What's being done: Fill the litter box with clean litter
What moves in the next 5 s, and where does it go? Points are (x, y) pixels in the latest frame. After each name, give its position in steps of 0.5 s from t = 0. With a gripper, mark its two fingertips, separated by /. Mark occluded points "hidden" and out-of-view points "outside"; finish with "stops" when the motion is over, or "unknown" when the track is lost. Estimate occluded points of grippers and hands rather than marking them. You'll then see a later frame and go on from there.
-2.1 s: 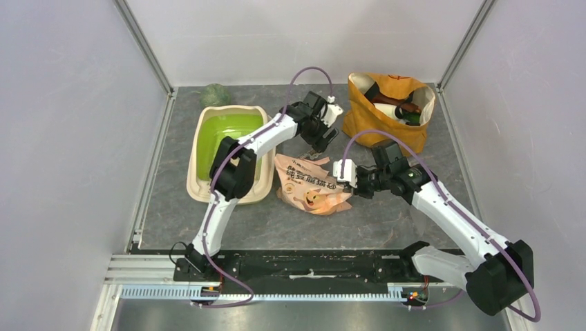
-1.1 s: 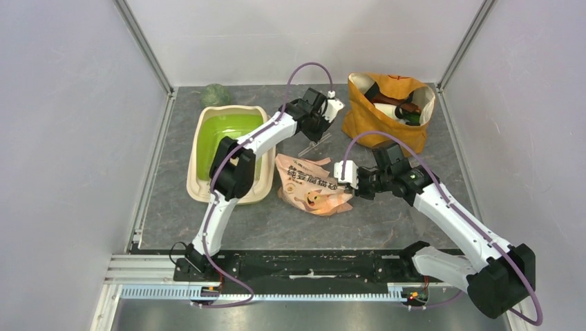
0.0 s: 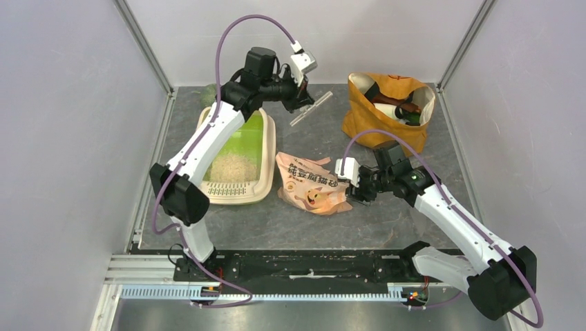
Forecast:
white bag sealing clip: (311, 108) (312, 132) (313, 156) (314, 178) (316, 178) (318, 173) (318, 135) (318, 91) (317, 84) (318, 99) (318, 137)
robot's left gripper: (315, 101)/(315, 101) (311, 120)/(311, 120) (313, 157)/(313, 157) (319, 173)/(319, 173) (326, 170)/(326, 170) (322, 138)/(322, 162) (275, 101)/(281, 112) (300, 80)/(301, 82) (302, 59)/(303, 58) (307, 59)/(307, 59) (317, 113)/(317, 113)
robot's right gripper: (347, 198)/(349, 183) (346, 198)/(351, 175) (347, 175)/(356, 151) (342, 188)/(346, 166) (338, 184)/(340, 173) (339, 175)/(339, 175) (342, 123)/(342, 123) (341, 96)/(341, 96) (335, 99)/(335, 99) (330, 100)/(335, 100) (336, 148)/(343, 129)

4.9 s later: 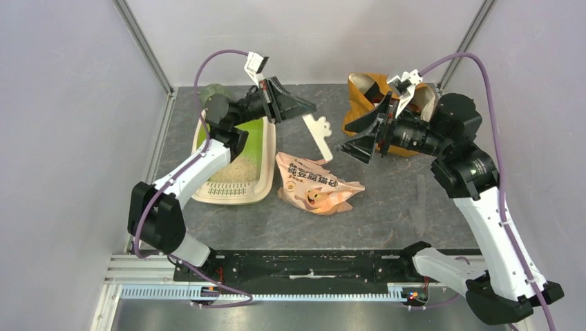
white bag sealing clip: (318, 136) (319, 143) (321, 149) (322, 150) (324, 148) (339, 144) (352, 172) (347, 181) (344, 181) stops
robot's left gripper: (316, 107)/(316, 107) (320, 128)/(320, 128) (320, 121)/(320, 121) (320, 117)/(320, 117) (320, 111)/(316, 120) (283, 110)/(286, 130) (292, 161)/(286, 175) (296, 167)/(291, 176) (296, 171)/(296, 171) stops
robot's right gripper: (335, 142)/(344, 125) (333, 154)/(339, 141) (327, 138)/(331, 128) (327, 138)/(331, 131) (331, 136)/(331, 136) (349, 137)/(349, 137) (355, 164)/(355, 164) (350, 174)/(350, 174) (342, 176)/(342, 176) stops

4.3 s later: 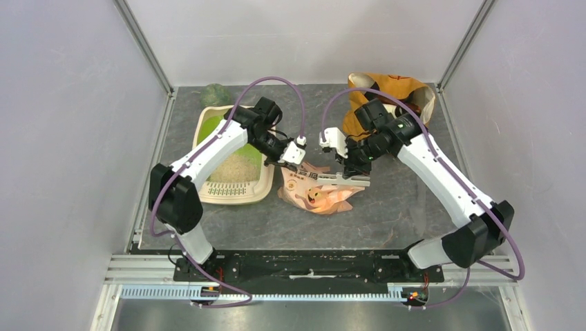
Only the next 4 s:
robot's left gripper: (296, 171)/(296, 171) (296, 171)/(296, 171) (296, 171)/(296, 171) (296, 171)/(296, 171) (296, 171)/(296, 171) (299, 162)/(291, 179) (294, 143)/(287, 170) (235, 99)/(252, 118) (217, 144)/(240, 149)
robot's right gripper: (344, 174)/(344, 174) (345, 174)/(345, 174) (341, 179)/(341, 179) (339, 179)/(339, 179) (336, 184)/(338, 177) (333, 185)/(340, 161) (332, 166)/(343, 141) (364, 131)/(388, 117) (378, 155)/(403, 153)

